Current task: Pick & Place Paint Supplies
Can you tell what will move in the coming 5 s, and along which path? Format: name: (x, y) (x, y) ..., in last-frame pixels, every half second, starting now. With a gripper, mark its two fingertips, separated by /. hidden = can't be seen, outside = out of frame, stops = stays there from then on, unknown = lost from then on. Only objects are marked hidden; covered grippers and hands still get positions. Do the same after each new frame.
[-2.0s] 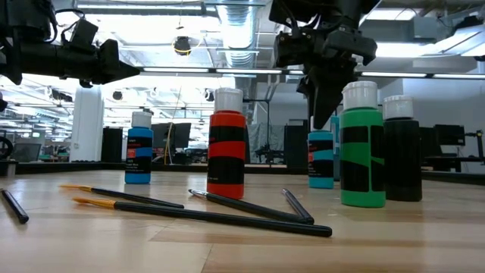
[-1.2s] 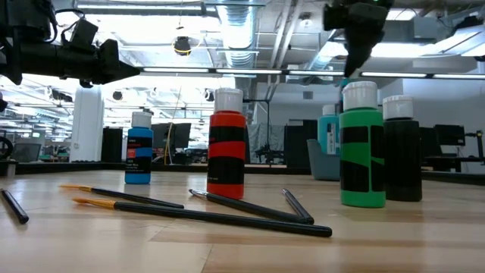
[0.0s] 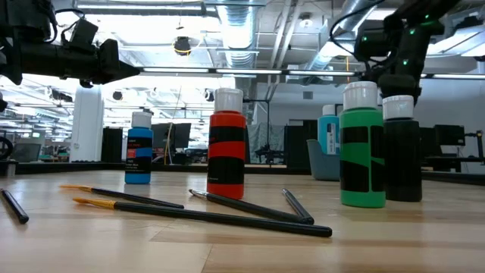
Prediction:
right gripper: (391, 129)/(386, 129) (388, 140)/(383, 139) (388, 142)/(379, 140) (375, 120)/(367, 118) (355, 90)/(351, 89) (295, 66)/(291, 56) (245, 87)/(242, 81) (225, 96)/(222, 91) (227, 98)/(224, 92) stops

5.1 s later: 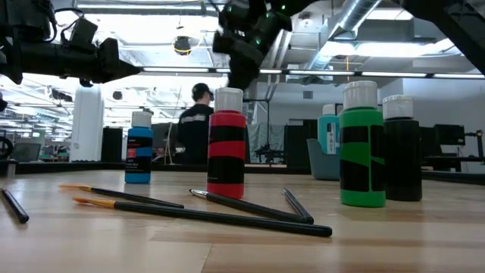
indigo paint bottle with apple logo: hidden hidden hidden (296, 58) (330, 42) (352, 42) (344, 77) (334, 105) (333, 116) (330, 125) (330, 134)
right gripper: (229, 99)/(227, 95) (233, 107)/(230, 105) (254, 74)/(255, 74) (294, 25)/(303, 27) (332, 7)/(326, 8) (362, 7)/(346, 5) (355, 40)/(340, 41) (343, 69)/(328, 73) (342, 84)/(326, 87) (336, 93)/(320, 96) (335, 103)/(318, 107)

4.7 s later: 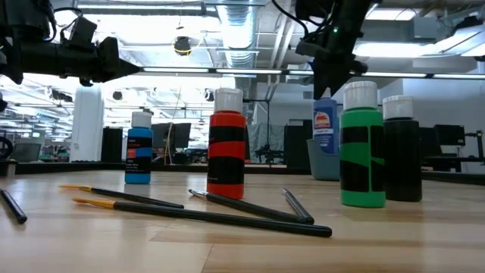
indigo paint bottle with apple logo: (327, 128) (331, 138) stops
right gripper: (332, 96)/(316, 99) (336, 108)/(320, 111) (334, 108)/(318, 112) (332, 108)/(315, 112) (330, 108)/(314, 112) (319, 98)/(308, 97) (268, 42)/(261, 32) (191, 51)/(183, 36) (137, 80)/(129, 62) (129, 112)/(117, 101) (143, 125)/(127, 118)

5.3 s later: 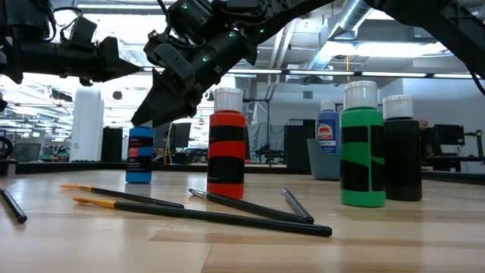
blue paint bottle with black label: (140, 148) (202, 106) (270, 77) (346, 93) hidden hidden hidden hidden hidden hidden hidden
right gripper: (149, 128)/(132, 123) (207, 88)/(193, 85) (273, 60)/(261, 59) (358, 82)/(343, 82) (368, 99)/(353, 98) (368, 116)/(353, 114) (364, 128)/(349, 126) (360, 130)/(345, 128) (357, 119)/(340, 116) (354, 108)/(336, 105) (364, 103)/(353, 99)

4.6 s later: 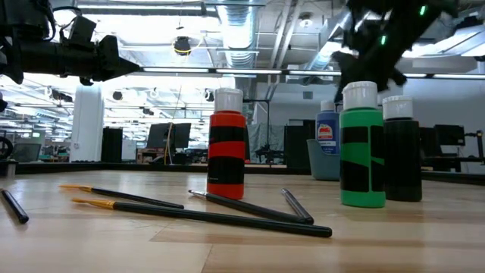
right gripper: (353, 105)/(335, 102) (367, 103)/(358, 99) (377, 106)/(371, 104) (380, 109)/(373, 106) (384, 121)/(377, 118) (381, 122)/(375, 118) (381, 124)/(375, 121) (381, 127)/(375, 123) (369, 100)/(364, 95) (390, 97)/(378, 92) (394, 108)/(378, 103)

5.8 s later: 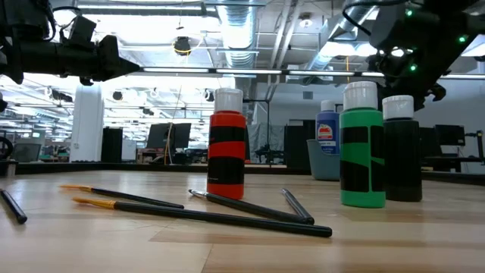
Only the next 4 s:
right gripper: (390, 129)/(370, 125) (393, 138)/(376, 133) (389, 139)/(374, 135) (387, 139)/(373, 135) (388, 145)/(374, 141) (384, 147)/(370, 143) (382, 145)/(366, 141) (381, 143)/(363, 138) (372, 113)/(353, 108)

